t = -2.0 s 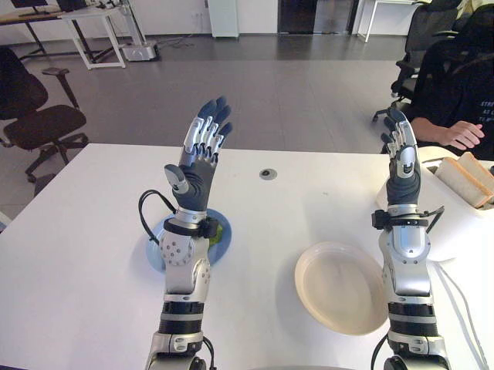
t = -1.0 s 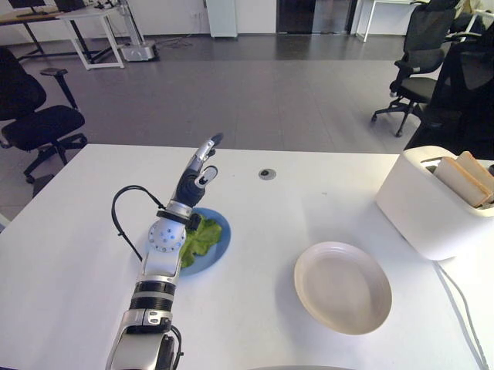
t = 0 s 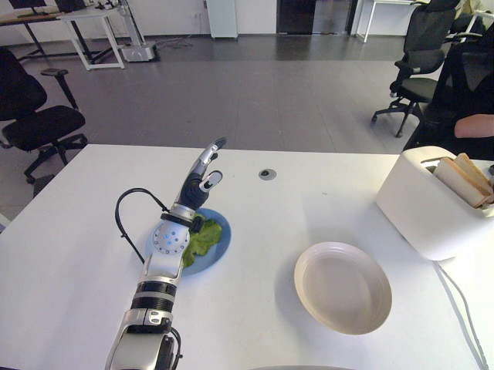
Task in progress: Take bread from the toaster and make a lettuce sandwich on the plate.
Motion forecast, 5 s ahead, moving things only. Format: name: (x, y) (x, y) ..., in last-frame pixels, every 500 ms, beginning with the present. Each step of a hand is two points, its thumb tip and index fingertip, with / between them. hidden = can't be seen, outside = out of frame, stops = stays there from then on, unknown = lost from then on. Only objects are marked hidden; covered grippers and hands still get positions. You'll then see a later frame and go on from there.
slice of white bread: (470, 184) (471, 184) (474, 181) (481, 154) (407, 155) (375, 202) (359, 259) (348, 283) stops
green lettuce leaf: (194, 240) (194, 240) (194, 240) (194, 240) (194, 240) (194, 240) (194, 240) (194, 240) (194, 240) (223, 244) (272, 250)
left robot hand: (220, 173)/(225, 139) (225, 177)/(230, 143) (228, 179)/(233, 145) (227, 180)/(232, 148) (227, 180)/(232, 149) (228, 181)/(233, 149) (229, 181)/(234, 149) (216, 179)/(208, 144) (206, 205)/(187, 177) (230, 230)/(217, 210) (273, 243)/(271, 225)
right robot hand: (492, 179)/(490, 167) (475, 172)/(490, 168) (470, 174)/(489, 167) (488, 152)/(492, 135) (416, 152)/(427, 133) (380, 194)/(382, 174) (358, 245)/(347, 223) (362, 231)/(341, 211) (372, 206)/(349, 188) (380, 196)/(360, 179) (391, 182)/(374, 165)

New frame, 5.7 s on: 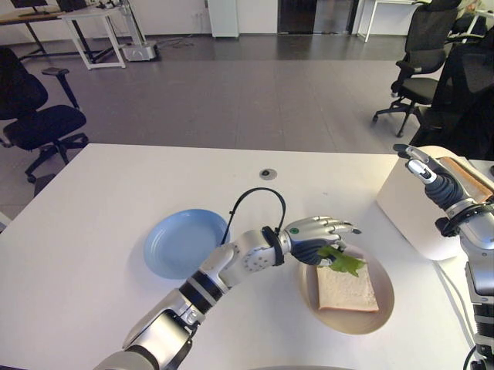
slice of white bread: (345, 284) (345, 284) (345, 284) (345, 284) (345, 284) (345, 284) (345, 284) (345, 285) (346, 287) (352, 283) (358, 280)
slice of white bread: (458, 189) (458, 189) (458, 189) (458, 188) (446, 179) (383, 183) (357, 251) (354, 267) (351, 275) (356, 272) (360, 268)
green lettuce leaf: (340, 259) (341, 265) (342, 271) (343, 276) (343, 276) (343, 276) (343, 276) (342, 281) (342, 286) (347, 282) (352, 278)
beige plate: (345, 288) (345, 288) (345, 288) (345, 288) (345, 288) (345, 288) (345, 288) (345, 289) (345, 290) (350, 287) (355, 284)
left robot hand: (333, 261)/(346, 247) (327, 242)/(338, 217) (320, 222)/(329, 188) (314, 206)/(322, 165) (312, 207)/(318, 167) (311, 210)/(317, 170) (311, 210)/(317, 170) (323, 254)/(348, 217) (338, 305)/(384, 271) (349, 294)/(385, 272) (360, 284)/(386, 274)
right robot hand: (407, 163)/(394, 146) (424, 164)/(420, 152) (440, 165)/(445, 157) (453, 169)/(467, 163) (444, 177)/(459, 158) (387, 176)/(393, 155) (355, 235)/(353, 217) (349, 245)/(342, 232) (347, 245)/(335, 236) (375, 196)/(345, 189) (402, 148)/(354, 142)

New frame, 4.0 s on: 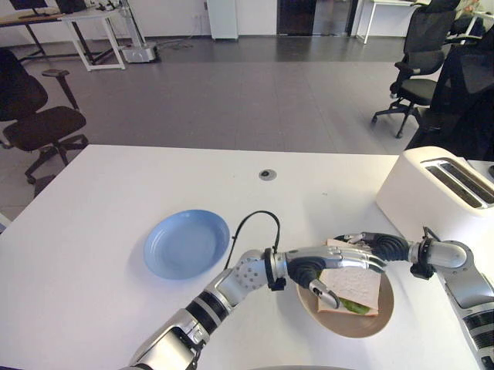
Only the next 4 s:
slice of white bread: (346, 287) (352, 283) (358, 280) (339, 275) (316, 270) (315, 264) (303, 218) (296, 200) (297, 199)
slice of white bread: (351, 275) (355, 272) (359, 268) (340, 260) (317, 251) (316, 245) (303, 203) (297, 186) (296, 185)
green lettuce leaf: (341, 286) (346, 282) (352, 279) (331, 273) (307, 266) (307, 259) (296, 214) (290, 196) (290, 195)
beige plate: (344, 291) (350, 287) (355, 284) (336, 278) (314, 272) (313, 264) (301, 218) (294, 199) (295, 198)
left robot hand: (337, 305)/(384, 271) (348, 295)/(385, 272) (359, 284)/(386, 274) (330, 304)/(346, 299) (293, 329)/(297, 329) (286, 323)/(290, 323) (288, 264)/(293, 263) (299, 211)/(300, 211) (227, 161)/(252, 142)
right robot hand: (345, 248)/(334, 239) (373, 200)/(344, 192) (400, 151)/(354, 145) (372, 229)/(342, 226) (338, 327)/(331, 326) (341, 329)/(335, 329) (320, 257)/(315, 255) (330, 197)/(310, 208) (365, 162)/(335, 140)

